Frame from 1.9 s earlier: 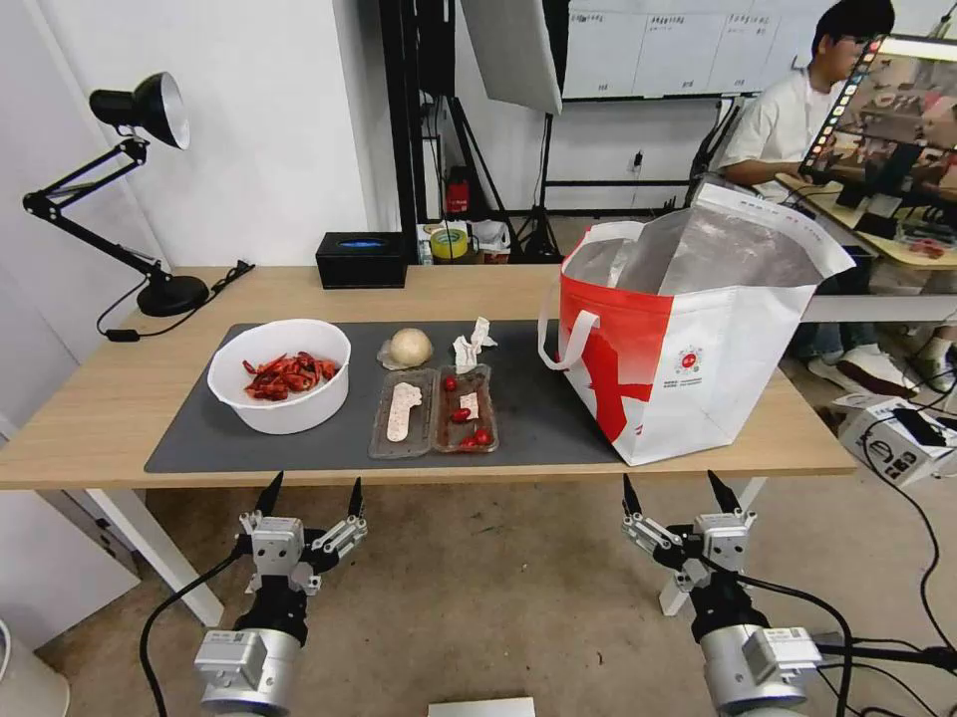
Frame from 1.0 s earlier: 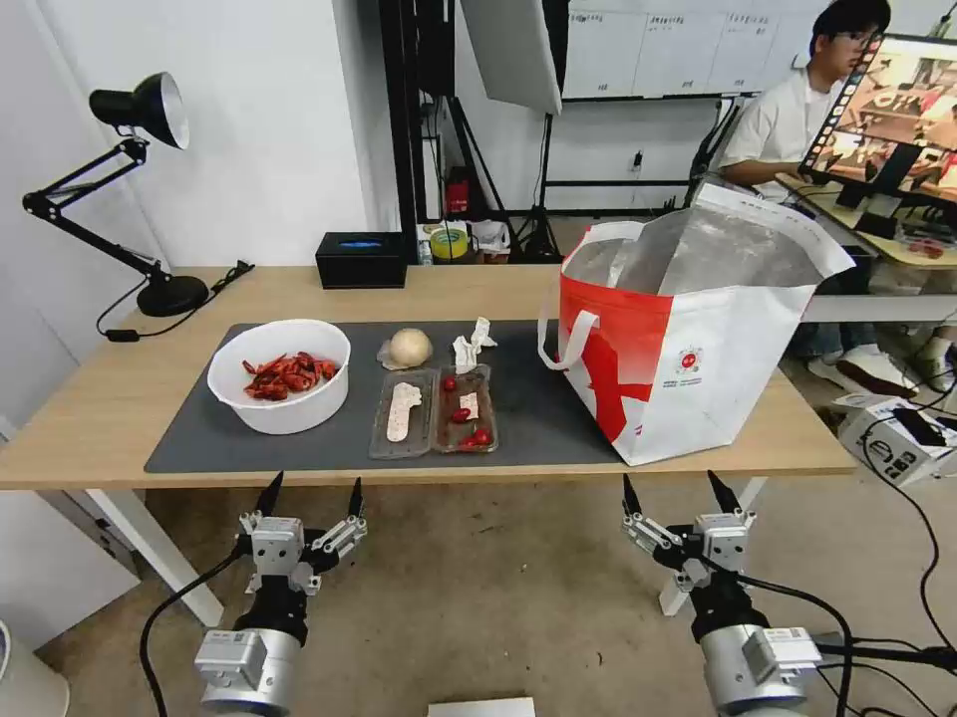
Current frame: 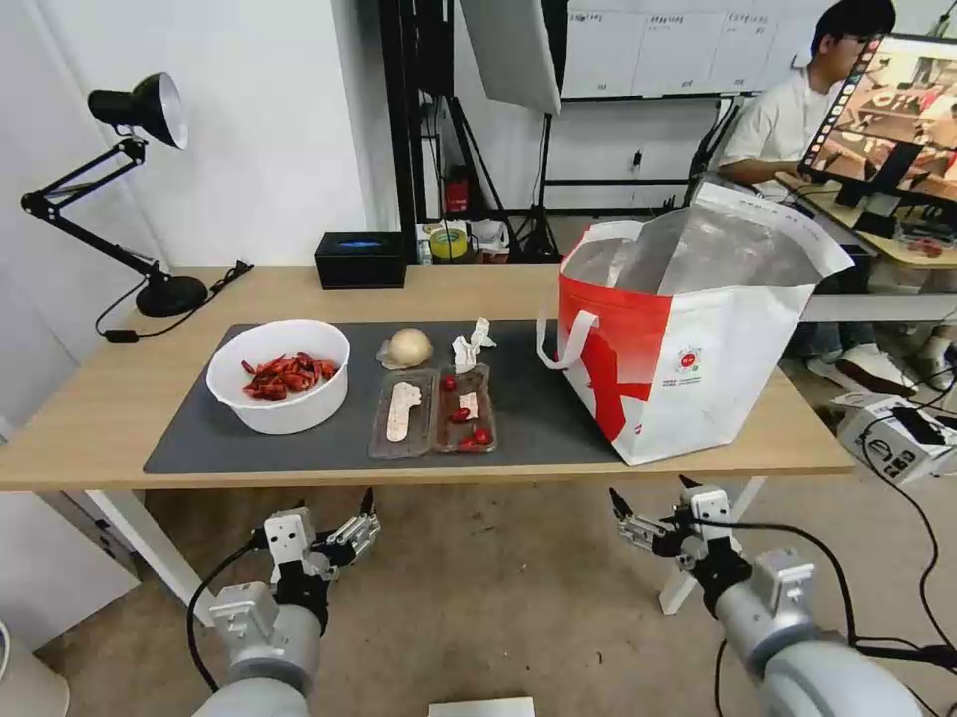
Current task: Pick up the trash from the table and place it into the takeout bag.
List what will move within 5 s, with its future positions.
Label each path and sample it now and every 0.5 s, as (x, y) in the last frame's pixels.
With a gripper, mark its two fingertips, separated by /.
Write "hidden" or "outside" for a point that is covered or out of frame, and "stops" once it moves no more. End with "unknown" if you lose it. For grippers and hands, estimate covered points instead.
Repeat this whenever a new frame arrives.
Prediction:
clear plastic clamshell box with cherry tomatoes: (435, 411) (435, 411) (435, 411) (435, 411) (435, 411) (435, 411) (435, 411) (436, 411) (442, 409) (449, 406) (455, 406)
robot's left gripper: (301, 505)/(371, 490) (310, 485)/(376, 466) (344, 472)/(392, 435) (387, 476)/(415, 424) (400, 470)/(429, 421) (397, 466)/(427, 419) (402, 467)/(433, 421) (414, 464)/(445, 417) (411, 453)/(438, 405) (411, 425)/(436, 377) (416, 416)/(439, 367)
robot's right gripper: (682, 480)/(613, 492) (673, 463)/(605, 474) (673, 458)/(605, 469) (673, 464)/(605, 475) (676, 471)/(608, 481) (675, 473)/(607, 484) (675, 475)/(608, 485) (676, 479)/(609, 488) (674, 483)/(607, 493) stops

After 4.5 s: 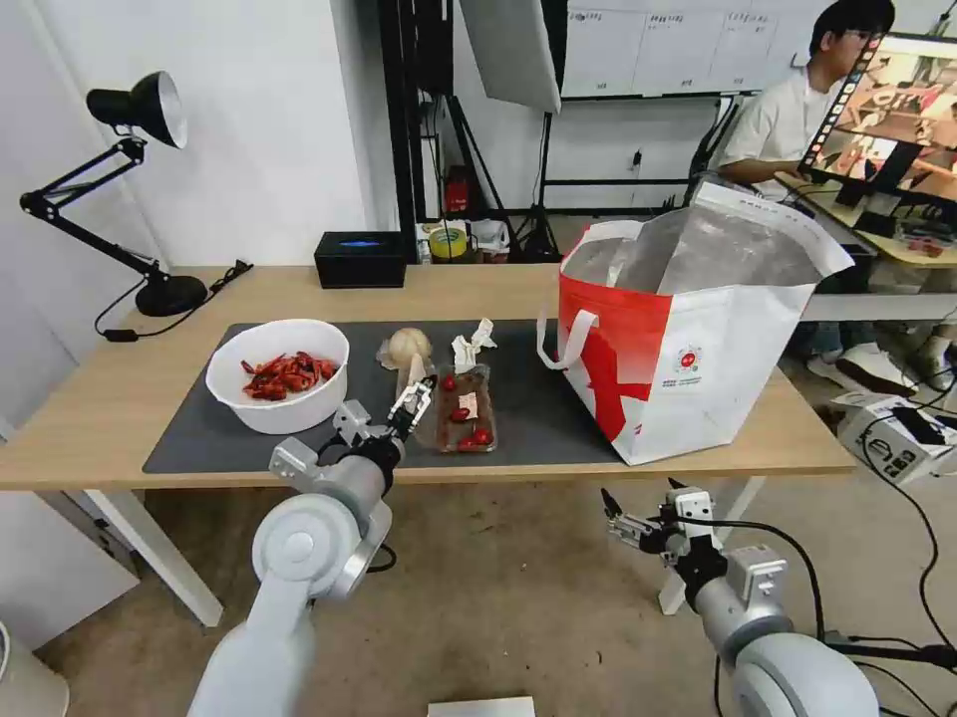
robot's left gripper: (411, 425)/(436, 377) (416, 416)/(439, 367) (450, 416)/(475, 369) (440, 391)/(484, 366) (465, 391)/(489, 404) (474, 411)/(474, 411) (466, 412)/(466, 412) stops
robot's right gripper: (672, 483)/(604, 493) (671, 485)/(604, 496) (681, 494)/(612, 503) (680, 495)/(611, 502) (646, 469)/(590, 458) (627, 444)/(580, 426) (583, 411)/(546, 385) (550, 403)/(511, 376) (535, 412)/(491, 388) (516, 404)/(473, 379) (500, 406)/(455, 384)

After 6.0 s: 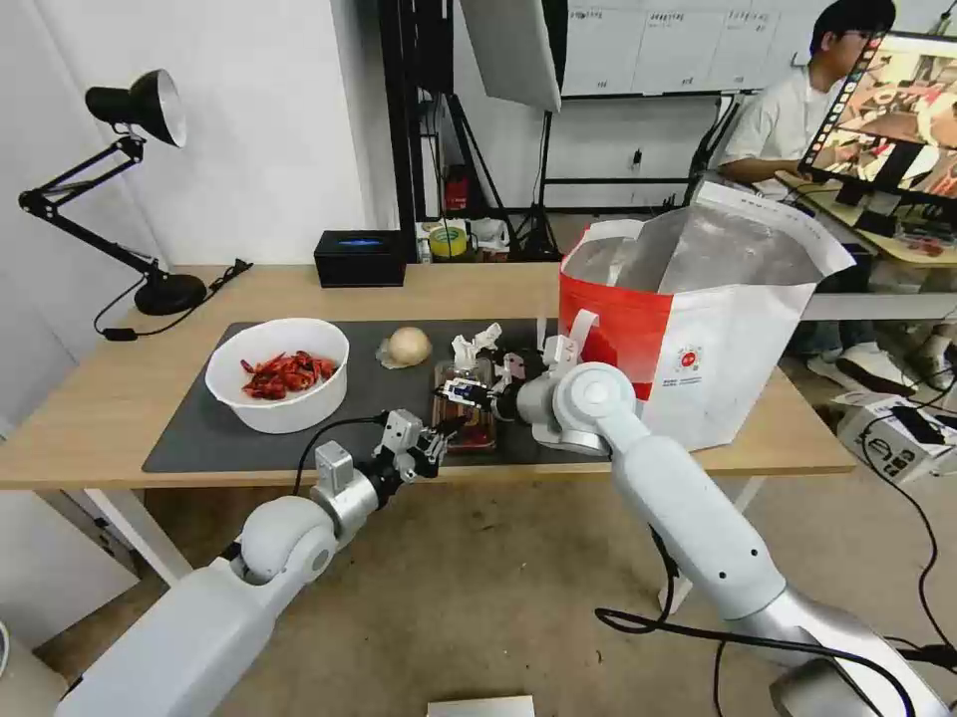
clear plastic clamshell box with cherry tomatoes: (465, 406) (465, 406) (459, 406) (459, 405) (460, 401) (460, 374) (473, 310) (566, 233) (661, 192) (682, 230) (667, 260)
robot's left gripper: (466, 418)/(466, 418) (467, 419)/(468, 419) (466, 421)/(466, 421) (457, 416)/(458, 416) (417, 409)/(417, 409) (383, 428)/(399, 435) (342, 441)/(389, 457) (335, 444)/(392, 462) (345, 441)/(402, 458) stops
robot's right gripper: (482, 413)/(436, 394) (478, 413)/(437, 396) (463, 407)/(449, 402) (460, 402)/(460, 402) (459, 398)/(459, 398) (452, 369)/(452, 369) (467, 306)/(466, 306) (568, 220)/(567, 220) (673, 180)/(673, 179) (685, 230)/(685, 229) (690, 250)/(675, 238)

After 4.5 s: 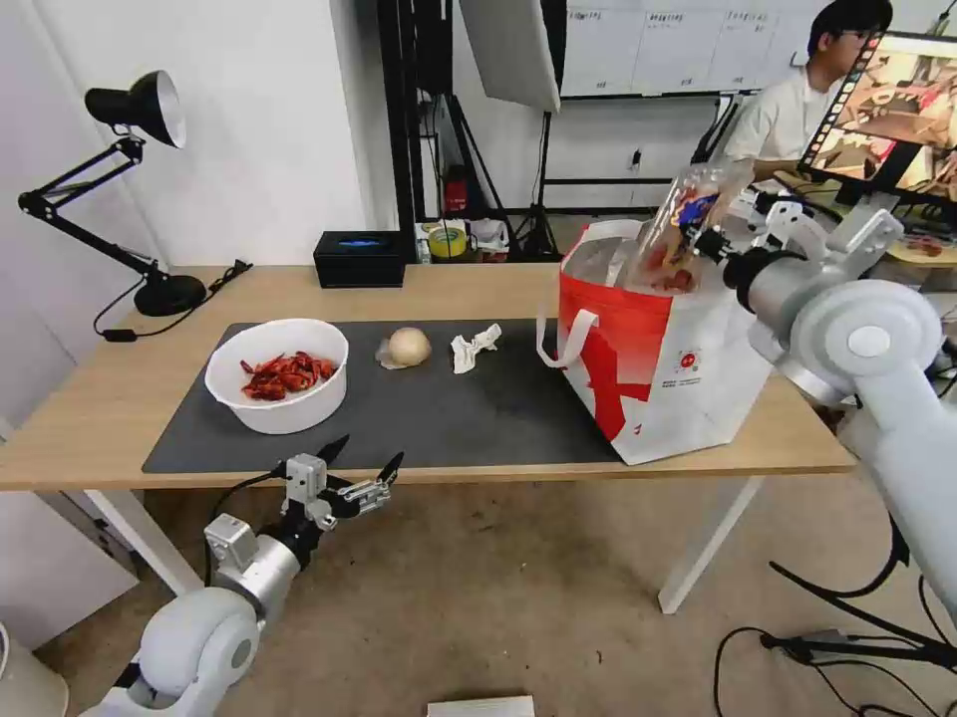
clear plastic clamshell box with cherry tomatoes: (682, 230) (667, 260) hidden hidden hidden hidden hidden hidden hidden hidden hidden
robot's left gripper: (346, 439)/(402, 455) (345, 434)/(401, 450) (345, 429)/(401, 446) (345, 430)/(400, 446) (332, 431)/(388, 446) (308, 439)/(365, 455) (294, 453)/(353, 469) (277, 471)/(337, 484) (267, 490)/(326, 503) stops
robot's right gripper: (685, 230)/(685, 229) (690, 250)/(675, 238) (693, 261)/(655, 229) (685, 227)/(641, 189) (635, 231)/(583, 217) (584, 311)/(523, 344) (598, 408)/(533, 436) (595, 466)/(531, 486) (597, 466)/(532, 485) (589, 473)/(526, 493) (565, 469)/(504, 491)

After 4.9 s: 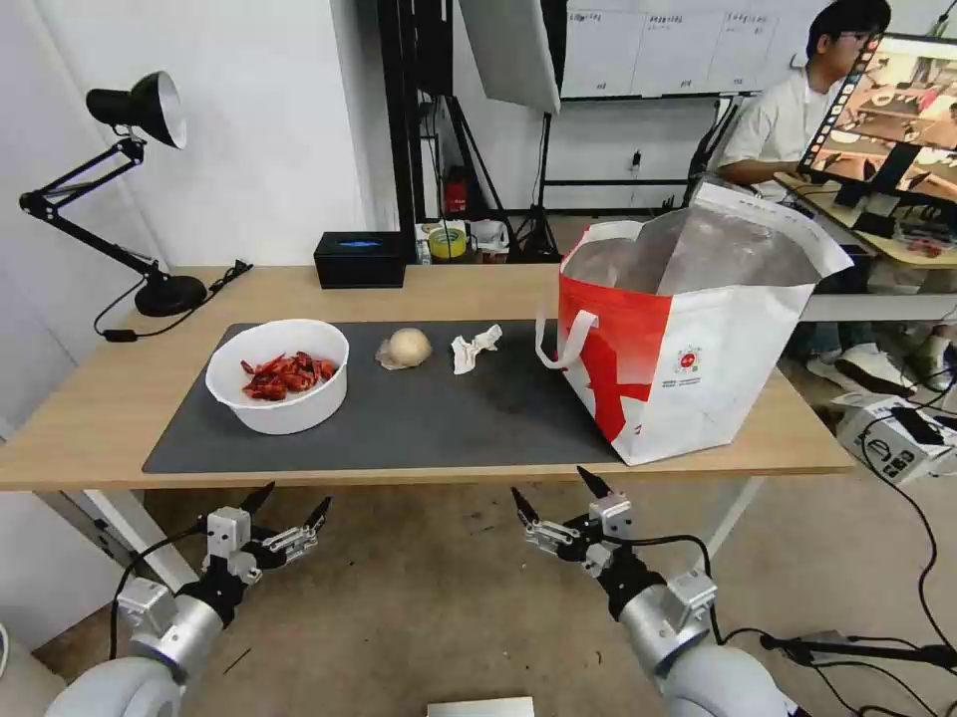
robot's right gripper: (575, 471)/(513, 493) (531, 429)/(473, 453) (507, 397)/(448, 411) (507, 367)/(449, 374) (506, 355)/(449, 357) (506, 347)/(451, 346) (507, 328)/(453, 327) (501, 331)/(448, 332) (511, 327)/(458, 330) stops

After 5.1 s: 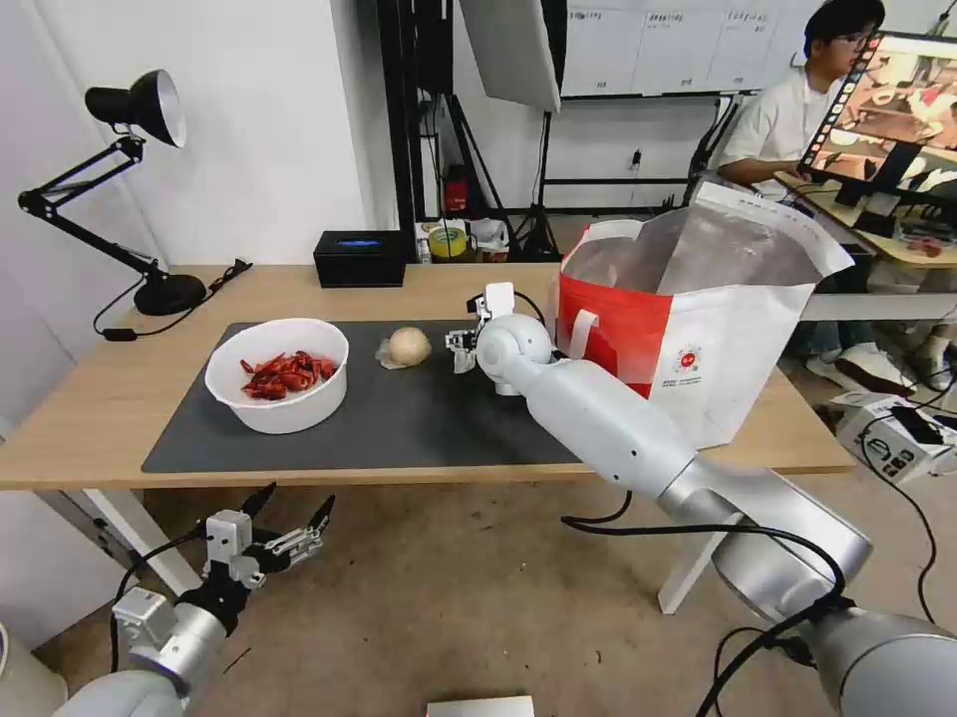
crumpled white tissue: (474, 348) (474, 348) (474, 348) (473, 347) (473, 336) (474, 325) (475, 318) (476, 318) (475, 321) (464, 341) (468, 344)
robot's right gripper: (506, 332)/(455, 337) (502, 337)/(453, 342) (491, 343)/(468, 345) (480, 345)/(480, 345) (479, 344)/(478, 344) (480, 319)/(480, 319) (489, 301)/(489, 301) (495, 296)/(495, 296) (490, 310)/(490, 310) (474, 338)/(474, 338) (489, 318)/(488, 318)

